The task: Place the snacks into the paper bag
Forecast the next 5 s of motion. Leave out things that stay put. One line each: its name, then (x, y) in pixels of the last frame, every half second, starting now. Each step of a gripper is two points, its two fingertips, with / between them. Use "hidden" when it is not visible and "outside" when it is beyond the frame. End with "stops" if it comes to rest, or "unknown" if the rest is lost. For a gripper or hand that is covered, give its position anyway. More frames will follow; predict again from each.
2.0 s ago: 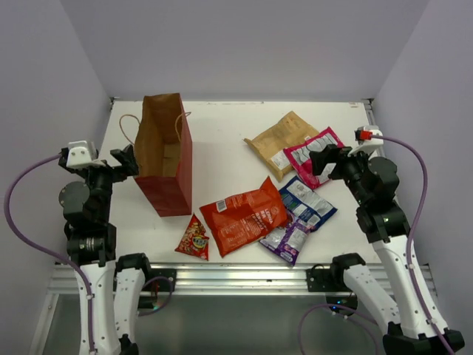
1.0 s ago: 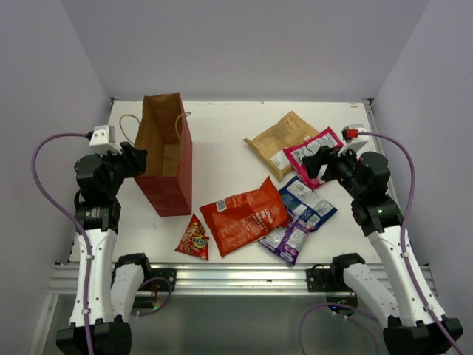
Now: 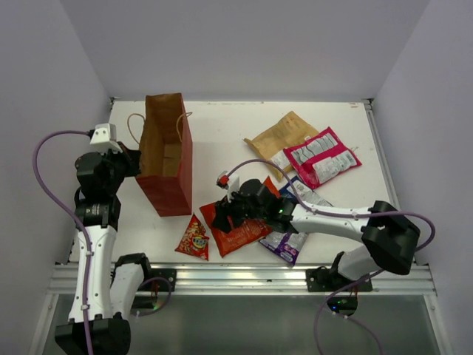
small red triangular snack pack: (194, 240) (194, 240) (191, 243) (187, 177) (170, 141) (153, 141) (153, 139) (163, 144) hidden hidden hidden
robot's right gripper: (212, 225)/(221, 213) (196, 234)/(204, 222) (199, 237)/(199, 237) (211, 182)/(211, 181) (178, 149)/(179, 148) (162, 136)/(162, 135) (161, 144)/(162, 144) (168, 158)/(173, 151) (182, 151)/(205, 123) (255, 181)/(279, 166) (257, 195)/(280, 183)

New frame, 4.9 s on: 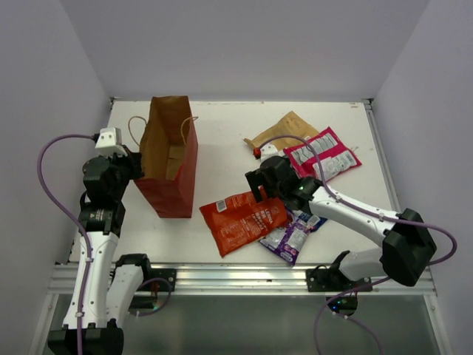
large orange-red chip bag: (245, 217) (246, 217) (251, 173) (217, 104) (183, 84) (169, 104) (169, 128) (178, 123) (174, 130) (170, 138) (180, 142)
robot's right gripper: (257, 190)/(280, 178) (266, 197)/(270, 196) (267, 159)/(268, 159) (242, 78)/(243, 78) (207, 50)/(208, 49) (184, 62)/(185, 61) (184, 92)/(185, 92) (202, 88)/(202, 88) (194, 94)/(194, 93) (182, 107)/(199, 92) (187, 105)/(205, 89)

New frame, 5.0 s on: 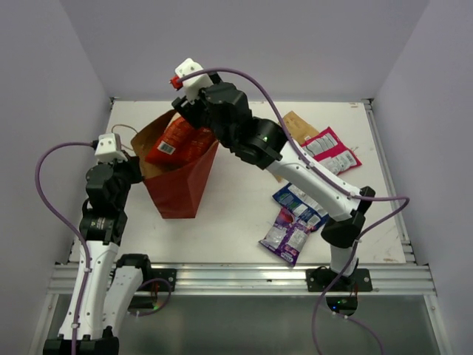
large orange-red chip bag: (181, 143) (177, 146) (184, 149) (184, 149) (184, 149) (184, 149) (185, 149) (186, 149) (188, 151) stops
tan kraft snack pouch: (283, 144) (283, 144) (283, 144) (284, 144) (284, 140) (275, 132) (235, 80) (190, 80) (161, 114) (152, 137) (154, 144)
robot's left gripper: (137, 156)/(137, 156) (139, 156)/(139, 156) (140, 157)/(140, 157) (141, 156)/(141, 156) (142, 156)/(142, 156) (143, 156)/(143, 156) (145, 157)/(145, 157) stops
robot's right gripper: (190, 103)/(210, 87) (246, 112)/(269, 100) (250, 154)/(271, 143) (253, 161)/(271, 149) (269, 149)/(270, 149) (267, 130)/(267, 130) (264, 37)/(264, 37) (181, 105)/(181, 105) (155, 91)/(156, 91) (162, 153)/(162, 153) (166, 158)/(169, 157)

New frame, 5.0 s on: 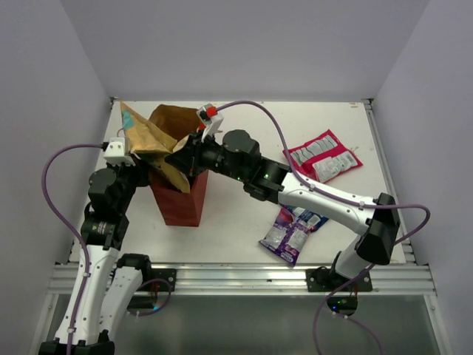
tan kraft snack pouch: (154, 145) (170, 158) stops
pink snack bag: (322, 158) (322, 158) (322, 158) (322, 158) (323, 158) (322, 152) (291, 100) (249, 85) (197, 96) (174, 80) (169, 118)
robot's right gripper: (166, 159)/(168, 158) (154, 163)/(176, 147) (235, 156)/(264, 147) (269, 166)/(292, 159) (290, 162)/(309, 157) (302, 157)/(303, 157) (311, 83)/(311, 83) (242, 56)/(243, 56) (186, 74)/(186, 74) (168, 52)/(168, 51) (164, 107)/(164, 106)

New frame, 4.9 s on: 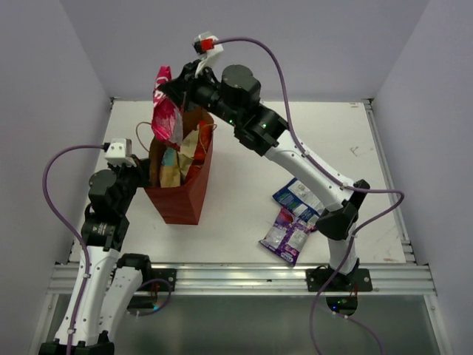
pink snack bag: (167, 108) (174, 145) (177, 150) stops
blue snack bag: (305, 203) (305, 203) (305, 203) (305, 203) (305, 203) (305, 203) (308, 205) (312, 207) (289, 137) (247, 91) (211, 94)
robot's right gripper: (161, 85)/(161, 85) (170, 128)/(170, 128) (163, 156)/(183, 145) (213, 117)/(244, 100) (257, 192)/(281, 179) (269, 205)/(292, 195) (273, 201)/(296, 194) (288, 195)/(289, 195) (295, 132)/(295, 132) (246, 56)/(247, 56) (214, 86)/(214, 86)

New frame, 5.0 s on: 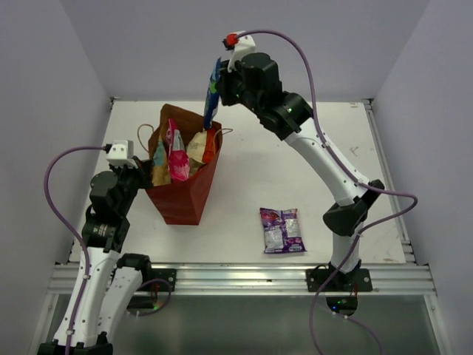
blue snack bag: (213, 93) (191, 104) (191, 119) (193, 125) (192, 124) (191, 124) (191, 124) (191, 124) (191, 124) (185, 124) (180, 127)
purple snack bag: (282, 231) (282, 231) (282, 231) (282, 231) (282, 231) (282, 231) (274, 231) (253, 203) (196, 144) (184, 134) (180, 142)
robot's right gripper: (216, 85)/(217, 85) (190, 92)/(190, 92) (188, 119)/(188, 119) (181, 143)/(205, 125) (250, 158)/(280, 145) (262, 220)/(287, 211) (272, 229)/(279, 226) (252, 204)/(253, 203) (198, 138)/(200, 137) (185, 128)/(186, 128) (181, 142)/(182, 141)

